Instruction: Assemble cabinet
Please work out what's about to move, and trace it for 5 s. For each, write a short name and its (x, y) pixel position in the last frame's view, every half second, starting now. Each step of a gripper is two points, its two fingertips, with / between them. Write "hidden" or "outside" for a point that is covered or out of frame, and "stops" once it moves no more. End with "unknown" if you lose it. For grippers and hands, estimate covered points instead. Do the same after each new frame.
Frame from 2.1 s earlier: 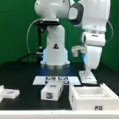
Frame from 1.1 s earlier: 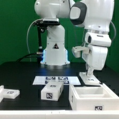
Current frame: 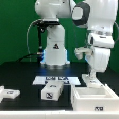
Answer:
white cabinet door with handle: (92, 81) (90, 79) (92, 80) (92, 80) (92, 80) (92, 80) (92, 79) (92, 80) (92, 79) (93, 80) (93, 80)
gripper: (91, 78)/(91, 77) (89, 76)/(89, 75) (92, 76)/(91, 76) (92, 77)/(91, 77) (92, 76)/(91, 76) (92, 76)/(91, 75) (92, 76)/(92, 76) (92, 76)/(91, 76) (92, 75)/(91, 75) (92, 76)/(92, 76) (94, 76)/(93, 76)

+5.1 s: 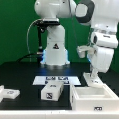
white cabinet door with handle: (93, 80) (94, 81) (97, 83) (99, 88) (100, 89) (100, 91) stops
gripper: (93, 77)/(93, 76) (93, 77)/(93, 76) (98, 81)/(98, 80) (99, 84)/(98, 83) (99, 86)/(99, 85) (98, 89)/(98, 88) (99, 91)/(97, 87) (93, 78)/(89, 68) (88, 78)/(85, 68) (63, 73)/(68, 67) (42, 73)/(57, 70)

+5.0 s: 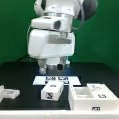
white cabinet door with handle: (3, 93) (3, 93) (3, 93) (3, 93) (3, 93) (3, 93) (3, 93) (9, 88) (20, 75) (32, 75) (42, 75)
gripper: (42, 73)/(57, 70) (33, 73)/(54, 70) (7, 75)/(33, 74) (3, 78)/(26, 80) outside/(11, 86) outside/(12, 92) outside/(6, 91) (7, 87)/(8, 87) (19, 73)/(21, 73) (35, 73)/(37, 73) (41, 73)/(43, 73)

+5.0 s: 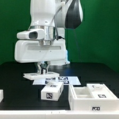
white cabinet door with handle: (42, 75) (56, 75) (60, 75) (68, 77) (69, 76) (71, 76) (68, 77) (58, 77) (65, 76) (72, 75) (75, 74)
gripper: (41, 73)/(43, 73) (62, 73)/(63, 73) (61, 74)/(61, 74) (66, 75)/(66, 75) (76, 74)/(76, 74) (74, 74)/(74, 73) (72, 74)/(72, 74) (60, 75)/(60, 74) (72, 72)/(72, 71) (72, 73)/(71, 72) (70, 72)/(70, 71)

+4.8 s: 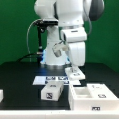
white cabinet door with handle: (75, 74) (76, 75) (75, 77) (74, 78) (77, 78) (76, 79) (75, 81) (77, 84) (81, 88) (83, 89) (84, 90)
gripper: (75, 71)/(74, 71) (70, 72)/(70, 72) (74, 74)/(74, 73) (73, 76)/(73, 76) (77, 76)/(77, 75) (76, 76)/(75, 75) (74, 80)/(74, 79) (74, 80)/(73, 79) (82, 87)/(81, 86) (82, 88)/(81, 87) (86, 91)/(86, 90)

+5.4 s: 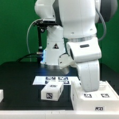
gripper: (86, 90)/(86, 89) (87, 93)/(84, 86) (88, 95)/(83, 81) (88, 95)/(83, 81) (80, 74)/(84, 65) (74, 75)/(88, 67) (71, 74)/(93, 71) (77, 75)/(99, 72) (75, 85)/(96, 82) (79, 91)/(101, 88) (80, 92)/(102, 90)

